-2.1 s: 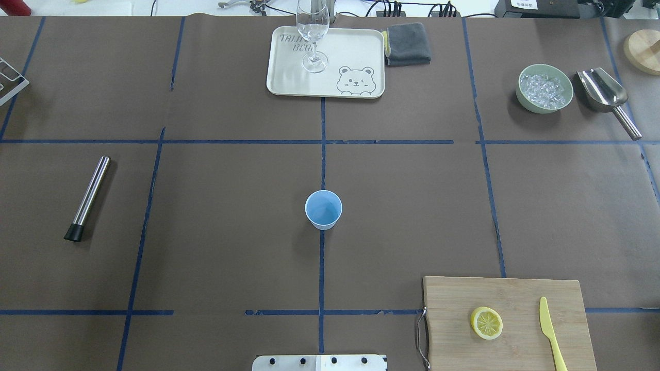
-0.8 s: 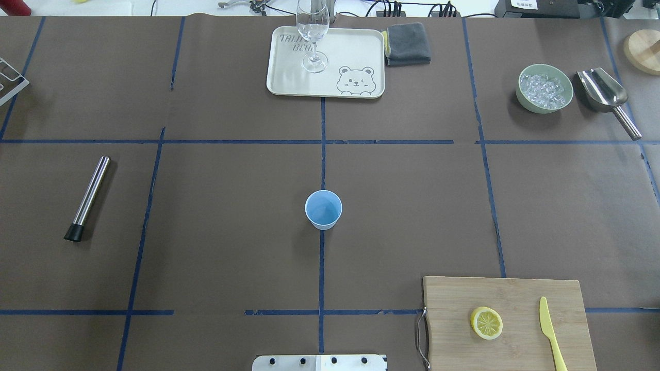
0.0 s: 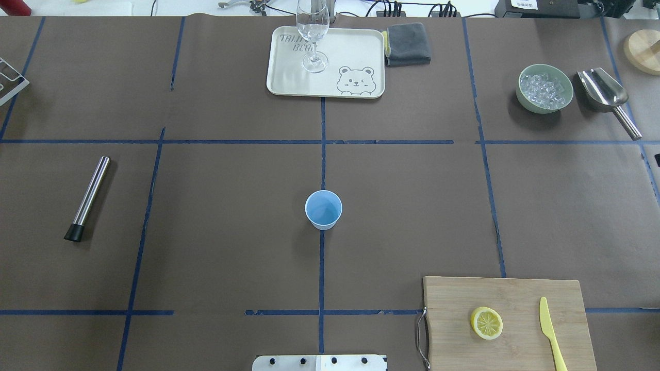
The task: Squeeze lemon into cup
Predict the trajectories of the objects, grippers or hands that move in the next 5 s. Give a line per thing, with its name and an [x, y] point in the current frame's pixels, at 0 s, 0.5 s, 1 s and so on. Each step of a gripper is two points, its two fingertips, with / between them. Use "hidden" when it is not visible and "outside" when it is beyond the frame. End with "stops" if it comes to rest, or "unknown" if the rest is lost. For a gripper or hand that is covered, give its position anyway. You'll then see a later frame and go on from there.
robot's right gripper: [657, 162]/outside [571, 190]/[609, 183] [505, 240]/[547, 237] [461, 288]/[504, 289] [461, 313]/[502, 313] [474, 320]/[513, 319] [472, 322]/[511, 321] [468, 325]/[507, 323] [470, 325]/[507, 323] [471, 325]/[504, 323] [469, 325]/[501, 323]

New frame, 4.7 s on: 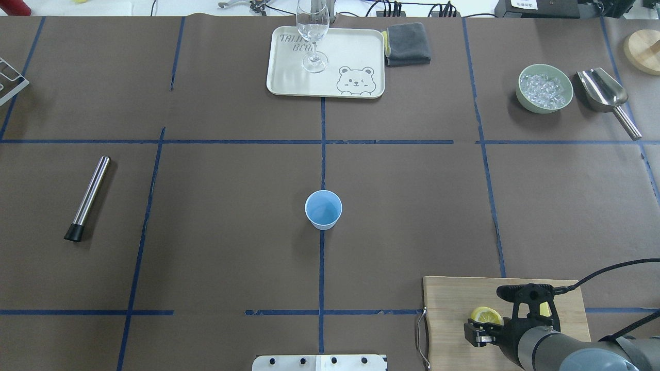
lemon slice: [487, 323] [485, 322] [482, 320] [479, 313] [471, 305] [443, 290] [393, 265] hidden hidden [322, 216] [323, 215]
robot's right gripper: [471, 325]/[503, 323] [468, 325]/[499, 323] [468, 323]/[496, 322] [470, 317]/[487, 316] [471, 309]/[484, 309] [439, 299]/[453, 300] [374, 259]/[389, 261] [320, 206]/[329, 208] [306, 189]/[313, 190] [309, 191]/[322, 193] [313, 183]/[355, 186]

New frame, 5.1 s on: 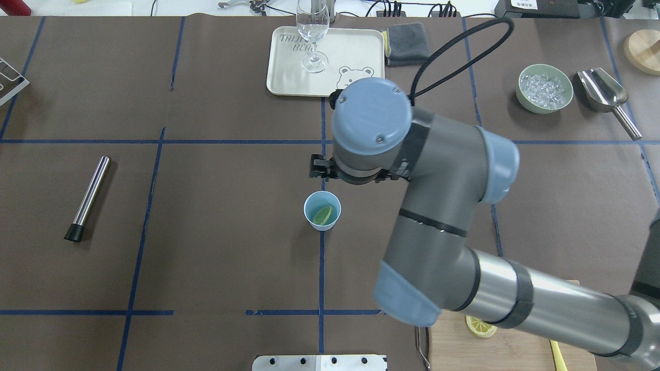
robot's left gripper: outside outside outside outside outside/[18, 119] [32, 101]/[60, 117] [70, 158]/[102, 167] [74, 174]/[101, 180] [90, 164]/[117, 175] stops
robot's right gripper: [329, 178]/[374, 179] [416, 150]/[460, 140] [549, 137]/[587, 118] outside outside outside stops

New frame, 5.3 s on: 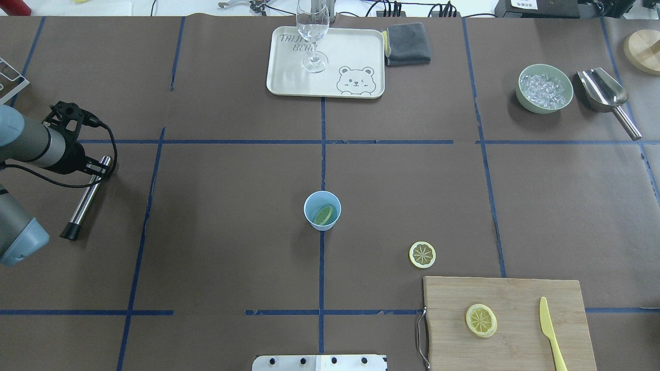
steel muddler with black tip: [87, 198] [91, 187] [117, 160] [168, 130] [216, 104] [279, 128] [315, 158] [321, 170] [324, 183] [327, 184] [321, 155]
robot's left gripper: [96, 169]/[112, 175] [103, 161]/[113, 165] [134, 130]/[143, 135] [182, 86]/[191, 93] [228, 66]/[235, 75] [290, 96]/[296, 106] [318, 128]/[325, 138] [327, 140]/[334, 151] [331, 156]/[338, 167] [333, 163]/[340, 174] [331, 126]/[338, 138]

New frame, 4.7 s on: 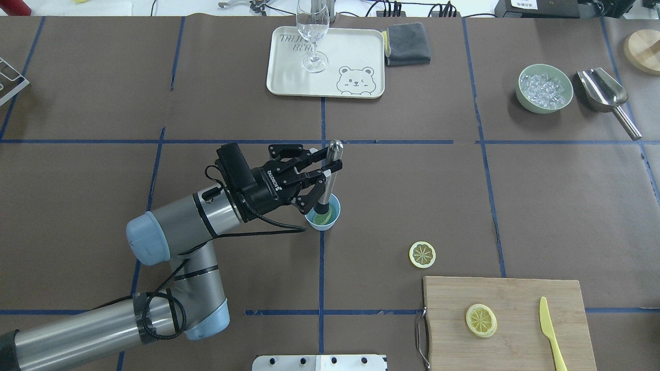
steel muddler with black tip: [329, 177] [315, 138] [239, 137] [159, 150] [110, 180] [100, 185] [106, 197] [109, 203] stops
robot's left gripper: [334, 152]/[342, 163] [329, 107]/[336, 119] [272, 85]/[281, 94] [172, 115]/[183, 120] [112, 147]/[125, 149] [98, 155]/[110, 155] [106, 166]/[118, 167] [111, 174]/[124, 175] [100, 163]/[136, 172] [47, 119]/[84, 140] outside

